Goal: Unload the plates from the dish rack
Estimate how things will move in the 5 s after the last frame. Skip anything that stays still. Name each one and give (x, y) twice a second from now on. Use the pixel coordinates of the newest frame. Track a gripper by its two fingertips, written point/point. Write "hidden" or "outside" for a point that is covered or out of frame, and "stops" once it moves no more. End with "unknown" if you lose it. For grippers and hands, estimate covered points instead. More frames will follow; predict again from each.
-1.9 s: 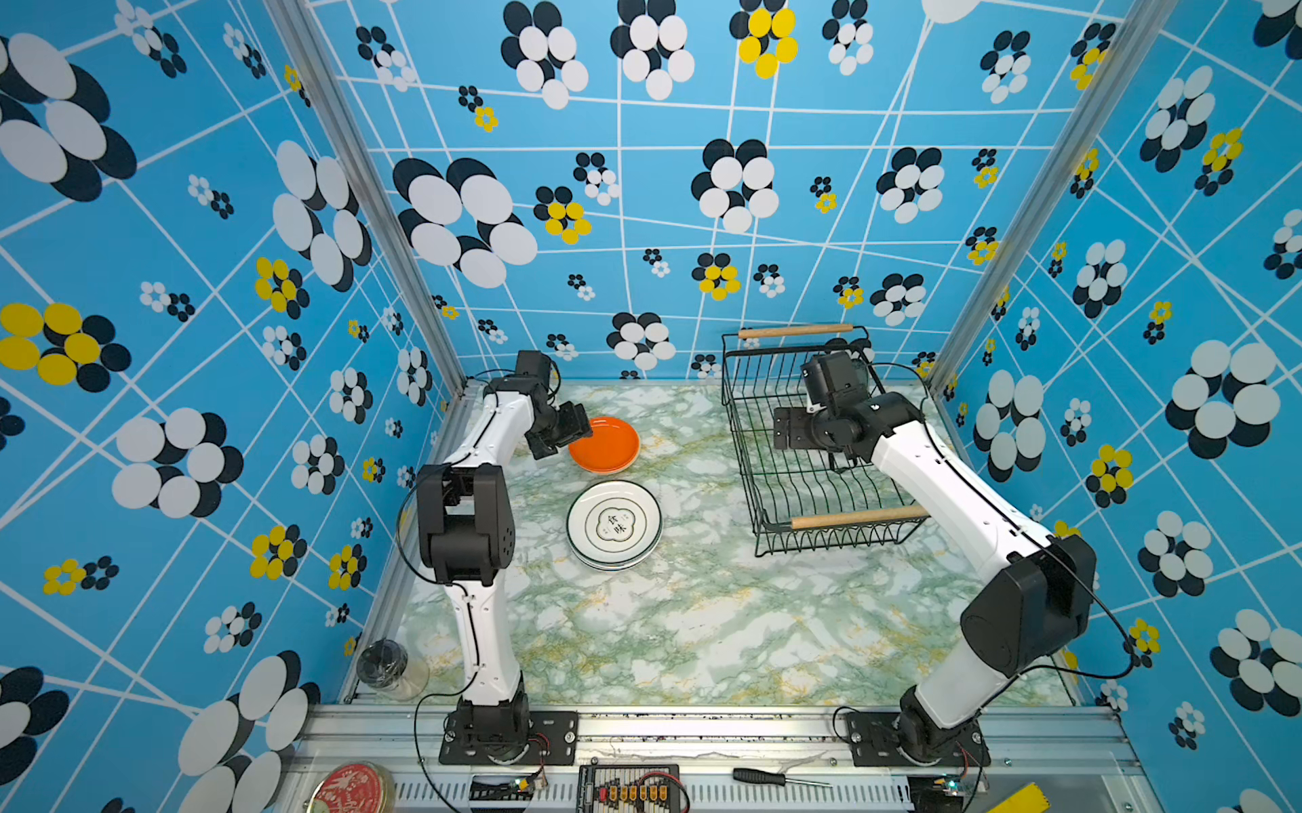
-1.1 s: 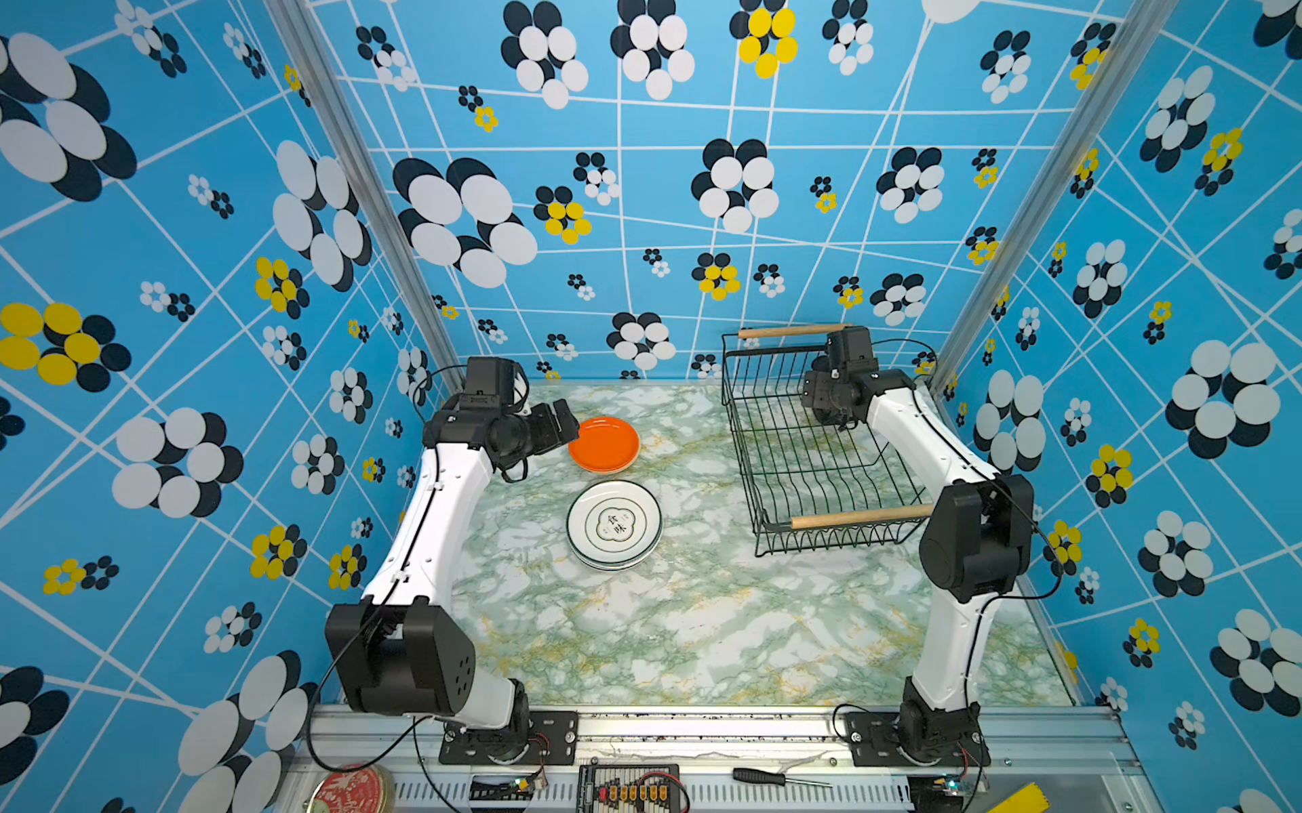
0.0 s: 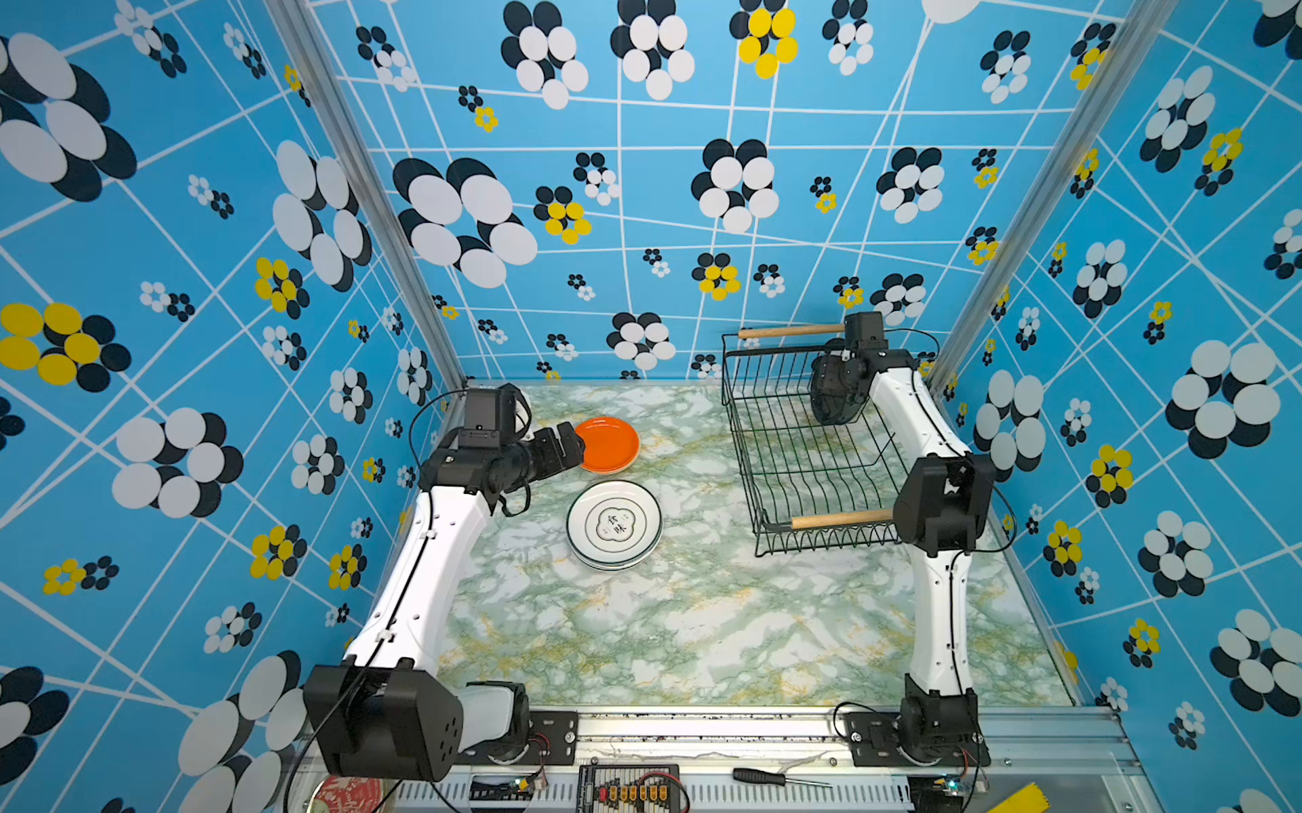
black plate: (834, 392) (834, 392) (834, 392) (834, 392) (834, 392) (838, 391) (836, 390) (794, 400) (753, 405) (722, 409) (707, 411)
robot's left gripper: (538, 461)/(583, 442) (537, 470)/(583, 453) (539, 469)/(585, 451) (541, 469)/(587, 451) (544, 470)/(589, 452) (550, 466)/(593, 448) (574, 454)/(616, 438) (628, 437)/(667, 426) (658, 422)/(691, 408) (673, 416)/(694, 405) (684, 414)/(689, 411)
robot's right gripper: (826, 375)/(860, 380) (826, 374)/(850, 378) (824, 384)/(843, 387) (833, 386)/(841, 387) (838, 389)/(842, 389) (847, 390)/(851, 390) (856, 391)/(860, 392) (814, 413)/(817, 416) (763, 412)/(763, 415) (728, 418)/(728, 421) (718, 418)/(718, 421)

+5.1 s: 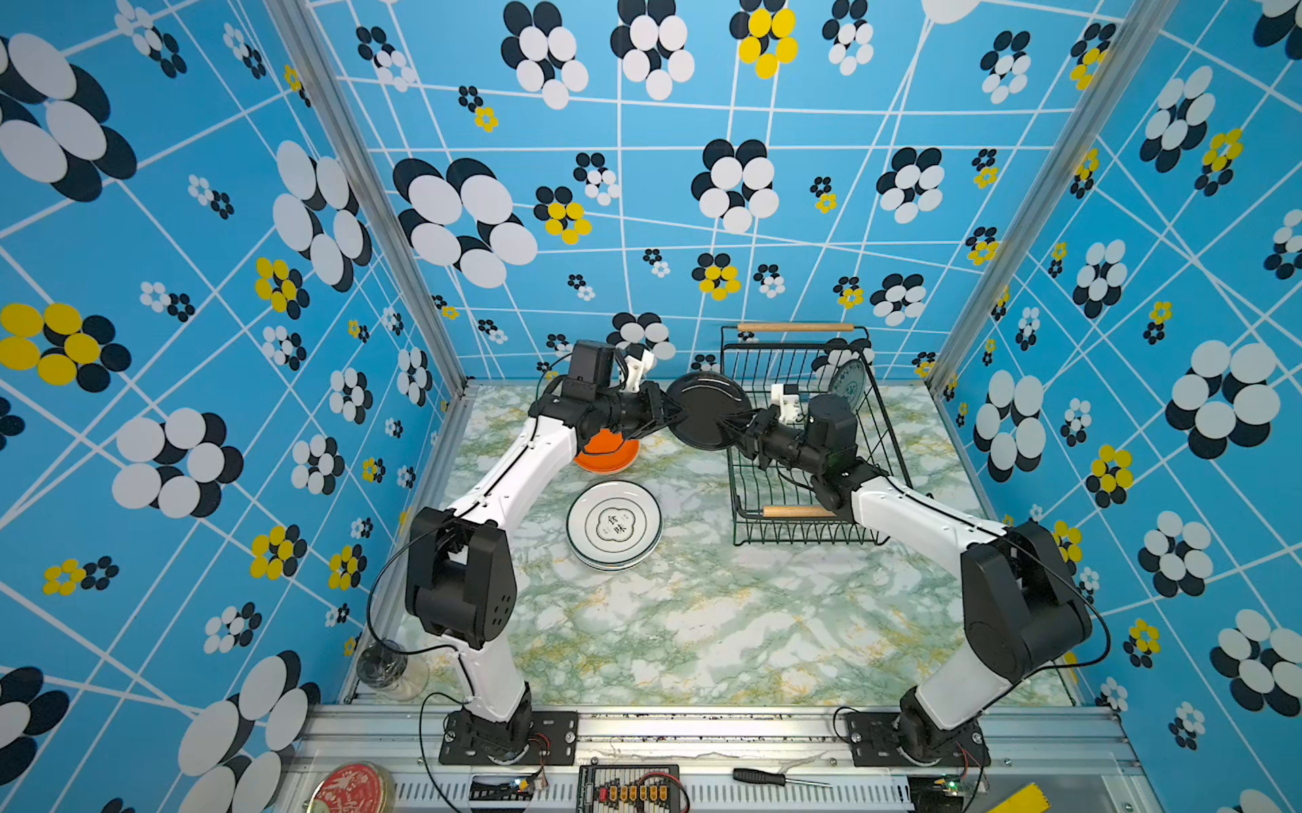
black plate: (706, 411) (698, 421) (645, 415) (612, 420) (586, 427) (589, 435) (597, 440) stops
robot's left gripper: (684, 413)/(688, 411) (677, 421)/(679, 419) (623, 416)/(625, 414) (578, 420)/(581, 418) (568, 424)/(571, 422) (569, 431)/(572, 429) (570, 437)/(577, 432) (570, 446)/(581, 439) (563, 451)/(589, 435) (545, 422)/(584, 401) (540, 438)/(582, 416)
robot's right gripper: (717, 417)/(717, 423) (707, 402)/(714, 429) (717, 385)/(752, 408) (774, 410)/(828, 415) (778, 420)/(832, 421) (771, 428)/(823, 427) (764, 433)/(815, 433) (767, 437)/(818, 438) (784, 432)/(835, 436) (824, 413)/(874, 421) (819, 391)/(866, 401)

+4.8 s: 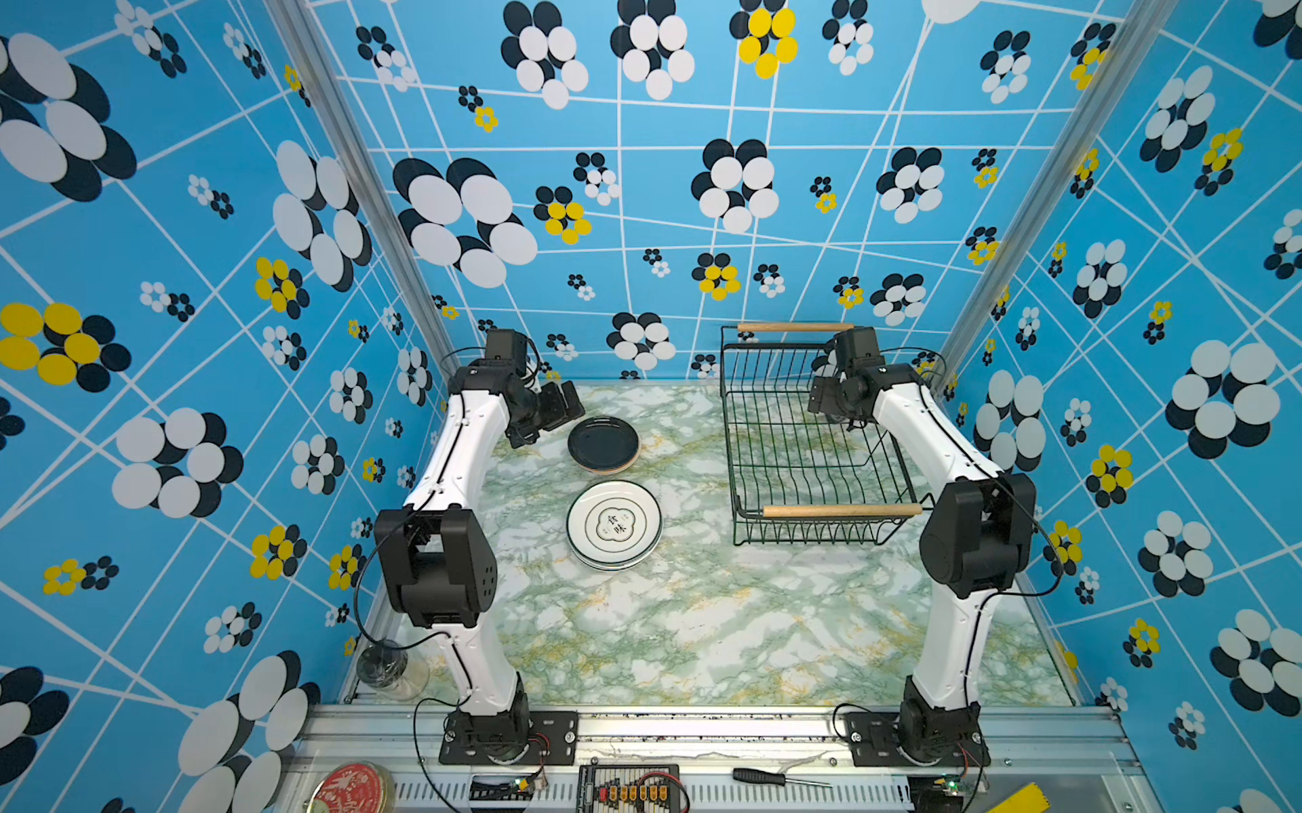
blue patterned plate: (844, 388) (844, 388) (844, 388) (841, 388) (839, 387) (838, 386) (843, 385) (844, 376) (773, 384) (704, 392) (692, 394)
robot's left gripper: (542, 429)/(583, 408) (533, 441)/(577, 419) (530, 455)/(575, 433) (534, 455)/(578, 433) (542, 452)/(584, 429) (542, 455)/(585, 432) (548, 459)/(589, 436) (584, 441)/(624, 422) (633, 413)/(669, 397) (649, 404)/(680, 389) (664, 400)/(675, 394)
robot's right gripper: (820, 400)/(869, 408) (820, 387)/(866, 398) (819, 389)/(860, 399) (838, 387)/(867, 395) (841, 392)/(859, 397) (846, 395)/(852, 396) (850, 399)/(855, 400) (854, 390)/(858, 392) (774, 397)/(776, 400) (708, 406)/(709, 410) (696, 409)/(697, 412)

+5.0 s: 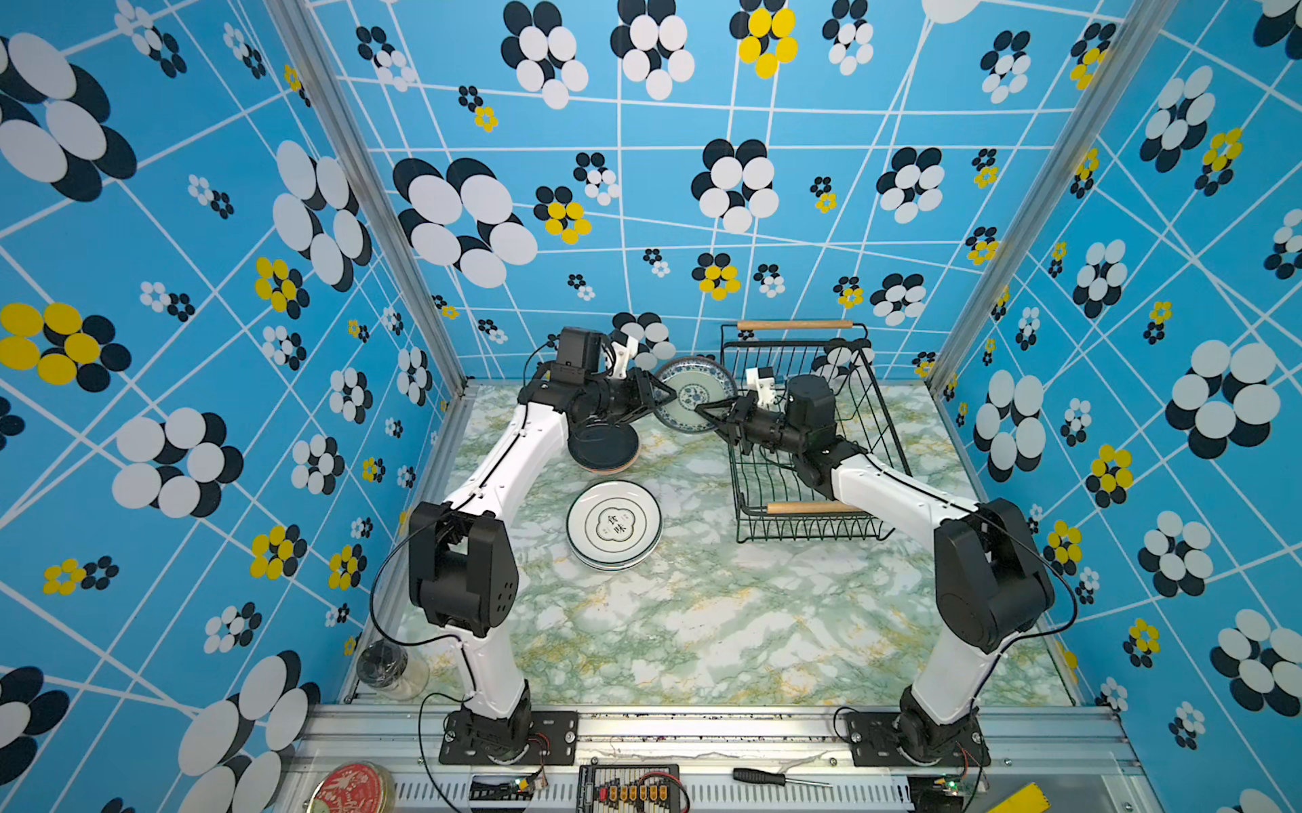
blue patterned plate: (692, 394) (690, 402) (643, 404) (600, 423) (593, 429) (588, 435) (592, 438) (599, 439) stops
robot's left gripper: (664, 400)/(675, 394) (666, 403)/(668, 402) (620, 405)/(622, 403) (581, 418)/(583, 417) (567, 431)/(570, 429) (570, 435)/(572, 433) (570, 433)/(574, 430) (569, 444)/(576, 439) (562, 448)/(586, 434) (544, 433)/(582, 413) (525, 443)/(565, 420)
robot's right gripper: (696, 409)/(697, 412) (691, 409)/(694, 421) (693, 401)/(716, 428) (747, 407)/(789, 425) (819, 418)/(874, 434) (854, 432)/(910, 450) (865, 437)/(921, 455) (872, 436)/(929, 455) (881, 437)/(937, 457) (872, 437)/(921, 460) (857, 438)/(904, 460)

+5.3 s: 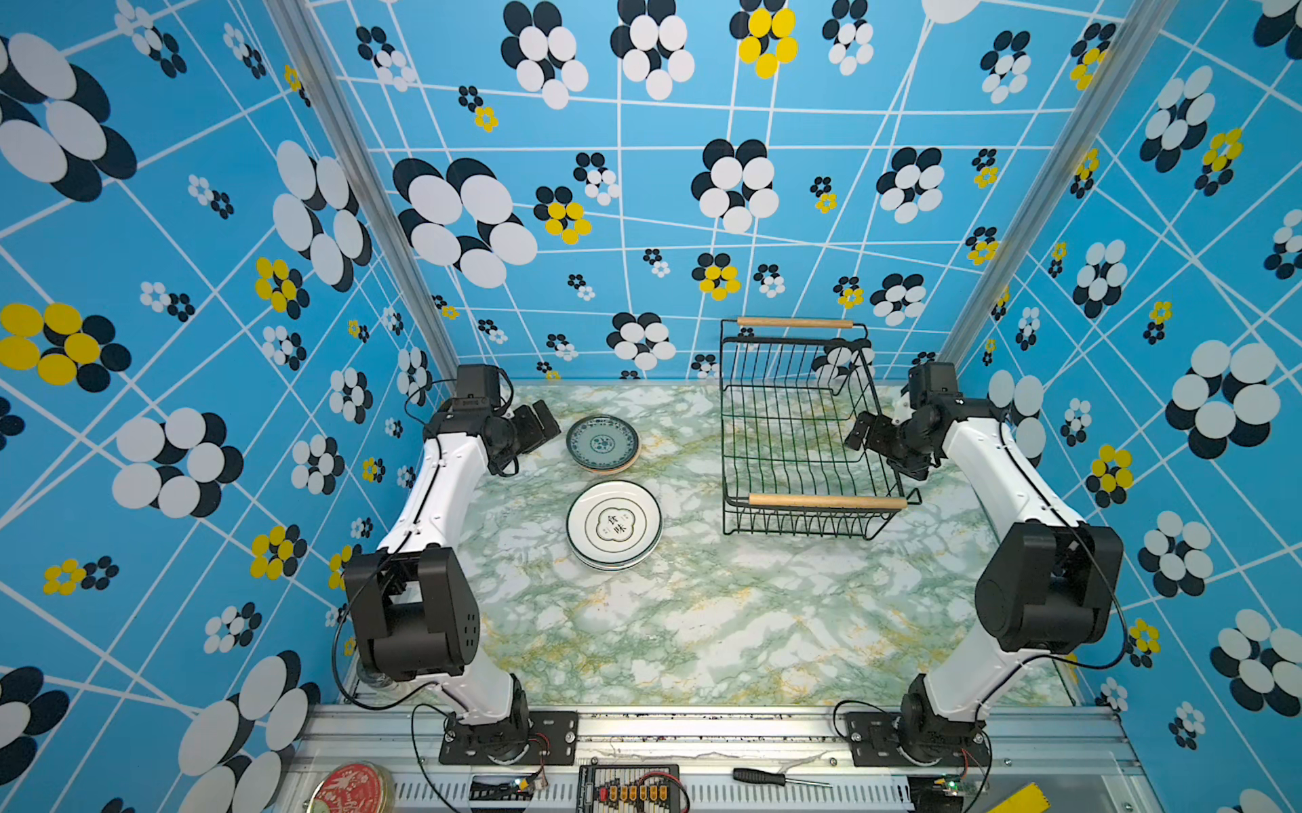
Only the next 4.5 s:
black wire dish rack: (804, 429) (790, 428) (780, 430) stops
robot's left gripper: (516, 448)/(556, 422) (503, 452)/(543, 424) (493, 461)/(534, 434) (477, 455)/(523, 432) (476, 458)/(525, 443) (501, 472)/(550, 467) (514, 477)/(563, 477) stops
robot's right gripper: (846, 443)/(890, 465) (821, 469)/(859, 491) (813, 472)/(847, 495) (835, 472)/(878, 493) (878, 445)/(930, 461) (872, 458)/(923, 469) (866, 482)/(916, 493) (866, 485)/(916, 496) (852, 487)/(900, 494) (852, 487)/(900, 494)

